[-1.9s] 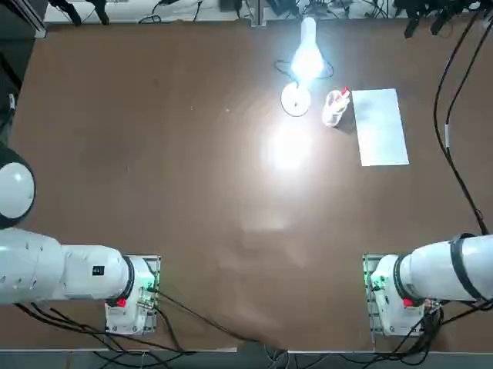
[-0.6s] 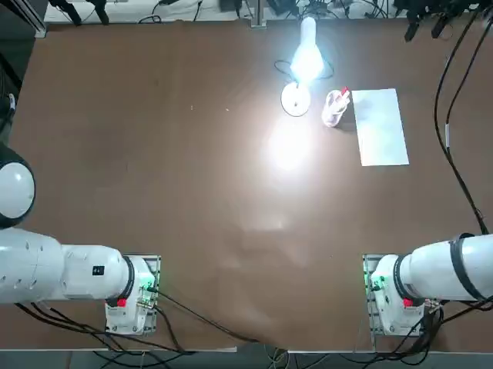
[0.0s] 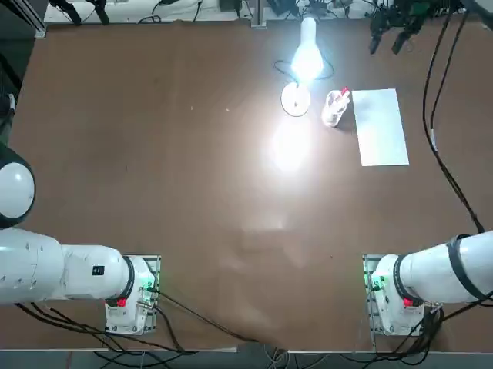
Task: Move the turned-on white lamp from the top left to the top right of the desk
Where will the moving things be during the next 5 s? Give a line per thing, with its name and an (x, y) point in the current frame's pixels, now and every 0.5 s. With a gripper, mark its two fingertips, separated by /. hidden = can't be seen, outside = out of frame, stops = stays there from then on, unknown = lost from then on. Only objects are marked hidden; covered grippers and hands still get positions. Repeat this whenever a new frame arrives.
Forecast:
lit white desk lamp: (303, 68) (303, 68) (303, 68) (303, 68) (303, 68) (303, 68) (304, 66) (306, 56) (331, 31) (383, 13) (417, 22)
right gripper: (372, 53)/(395, 53) (326, 34)/(350, 38) (309, 34)/(330, 39) (300, 35)/(320, 39) (299, 36)/(319, 40) (297, 36)/(318, 40) (300, 32)/(315, 35) (304, 21)/(319, 23) (306, 15)/(321, 18) outside outside

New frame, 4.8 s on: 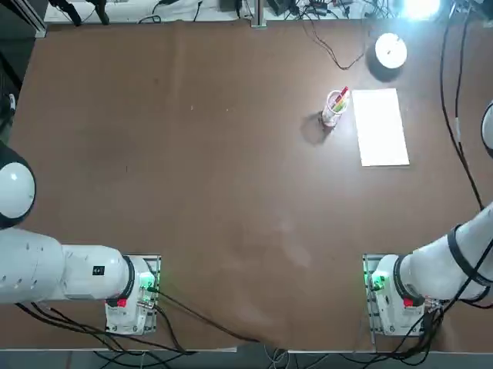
lit white desk lamp: (411, 15) (424, 28) (438, 41) (436, 41) (435, 41) (433, 43) (432, 46) stops
right gripper: outside outside (456, 0)/(470, 5) (455, 0)/(469, 5) (453, 0)/(467, 5) (452, 2)/(466, 7) stops

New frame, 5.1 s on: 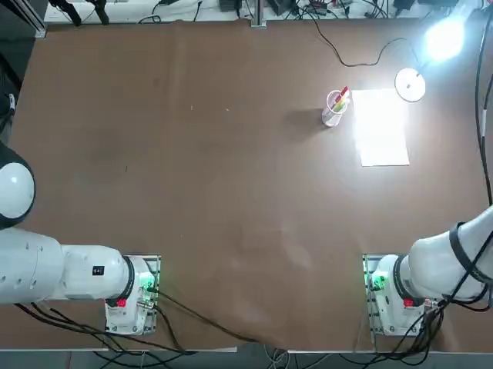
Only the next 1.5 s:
right gripper: (448, 4)/(475, 7) (432, 12)/(459, 12) (416, 20)/(443, 18) (404, 25)/(431, 22)

